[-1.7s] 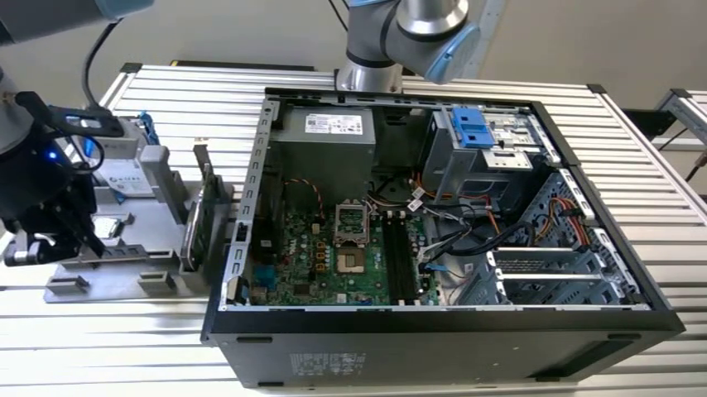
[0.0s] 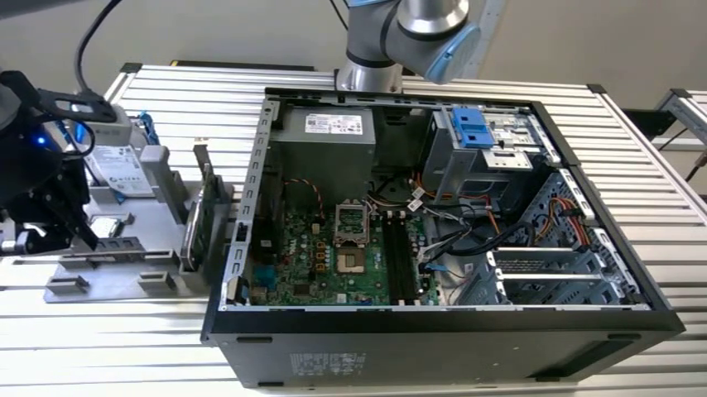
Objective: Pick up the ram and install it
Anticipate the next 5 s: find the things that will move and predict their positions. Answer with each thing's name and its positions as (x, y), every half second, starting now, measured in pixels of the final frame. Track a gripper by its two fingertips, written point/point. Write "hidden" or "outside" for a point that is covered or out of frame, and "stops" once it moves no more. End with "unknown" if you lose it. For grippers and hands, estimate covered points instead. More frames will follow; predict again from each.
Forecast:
RAM stick: (77, 248) (75, 246) (73, 244) (72, 242) (70, 240) (69, 239) (67, 237) (65, 234) (63, 232) stops
gripper: (86, 250)/(86, 250) (85, 249)/(85, 249) (84, 247)/(84, 247) (82, 245)/(82, 245) (81, 244)/(81, 244) (79, 242)/(79, 242) (77, 240)/(77, 240) (76, 238)/(76, 238) (74, 236)/(74, 236) (72, 234)/(72, 234) (69, 232)/(69, 232)

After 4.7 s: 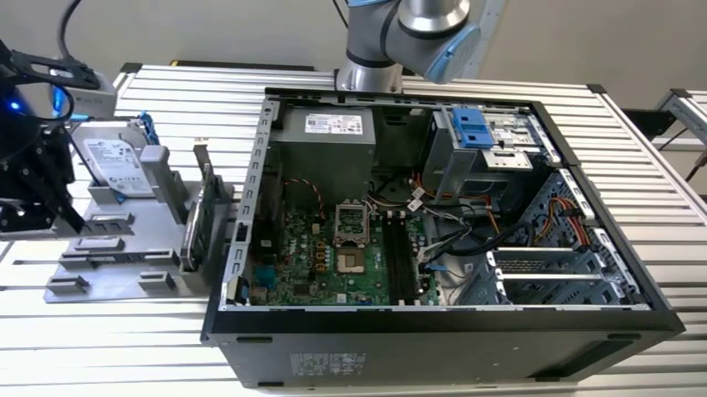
RAM stick: (61, 229) (59, 227) (57, 225) (55, 223) (53, 221) (50, 218) (48, 216) (46, 213) stops
gripper: (71, 233)/(71, 233) (69, 231)/(69, 231) (67, 228)/(67, 228) (65, 226)/(65, 226) (63, 224)/(63, 224) (60, 222)/(60, 222) (58, 219)/(58, 219) (56, 217)/(56, 217) (55, 215)/(55, 215) stops

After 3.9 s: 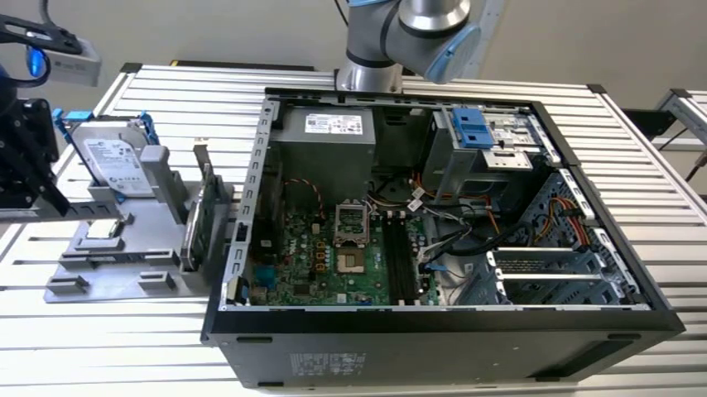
RAM stick: (44, 212) (43, 211) (42, 210) (41, 209) (40, 208) (39, 206) (37, 203) (35, 201) (32, 199) (30, 196) (27, 194)
gripper: (55, 216)/(55, 216) (54, 214)/(54, 214) (53, 213)/(53, 213) (52, 212)/(52, 212) (51, 211)/(51, 211) (50, 210)/(50, 210) (48, 207)/(48, 207) (45, 205)/(45, 205) (43, 202)/(43, 202) (40, 199)/(40, 199) (38, 196)/(38, 196)

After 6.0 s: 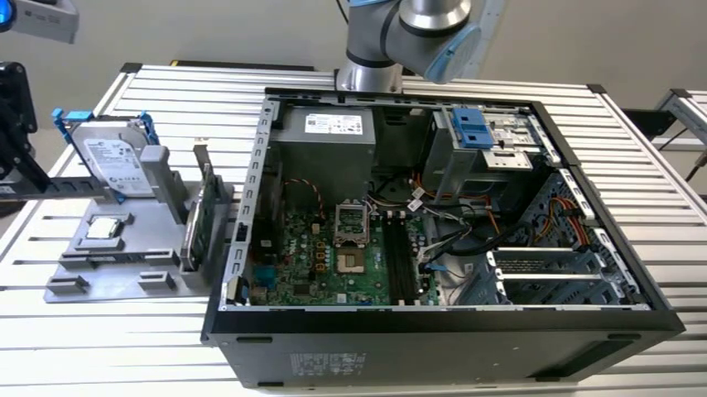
RAM stick: (23, 189) (21, 186) (19, 184) (17, 182) (15, 181) (14, 179) (12, 178) (10, 176) (7, 173) (5, 171) (3, 168)
gripper: (33, 192)/(33, 192) (31, 190)/(31, 190) (29, 188)/(29, 188) (28, 186)/(28, 186) (27, 184)/(27, 184) (26, 184)/(26, 184) (24, 182)/(24, 182) (22, 179)/(22, 179) (18, 175)/(18, 175) (16, 173)/(16, 173) (14, 170)/(14, 170)

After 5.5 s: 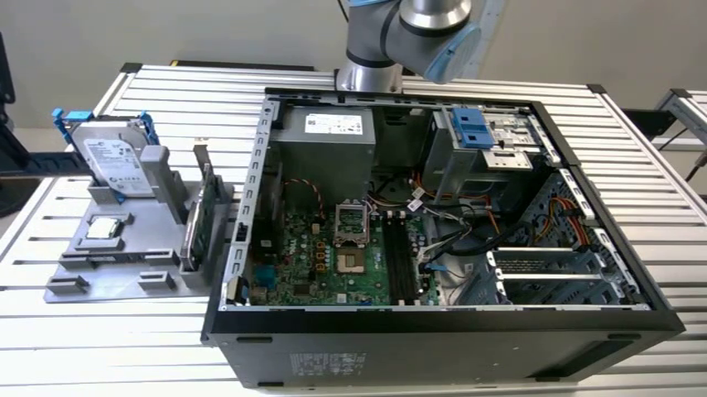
RAM stick: (1, 165) (2, 165) (2, 165) (3, 164) (7, 164) (12, 164) (17, 164) (21, 164) (26, 164) (31, 164) (36, 165)
gripper: (12, 169)/(12, 169) (12, 168)/(12, 168) (13, 168)/(13, 168) (17, 168)/(17, 168) (21, 168)/(21, 168) (25, 168)/(25, 168) (29, 168)/(29, 168) (33, 168)/(33, 168) (38, 168)/(38, 168) (44, 168)/(44, 168) (49, 168)/(49, 168)

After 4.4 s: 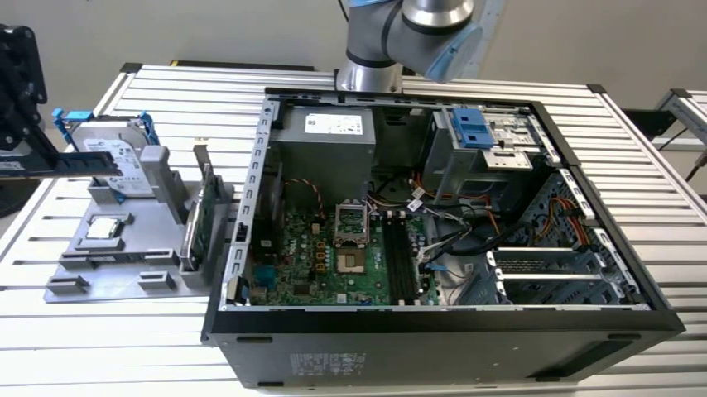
RAM stick: (30, 164) (35, 165) (39, 165) (43, 165) (47, 165) (51, 165) (55, 165) (58, 165) (61, 165) stops
gripper: (43, 168)/(43, 168) (48, 168)/(48, 168) (53, 168)/(53, 168) (58, 168)/(58, 168) (63, 168)/(63, 168) (67, 168)/(67, 168) (71, 168)/(71, 168) (75, 168)/(75, 168) (79, 168)/(79, 168) (82, 168)/(82, 168) (86, 168)/(86, 168)

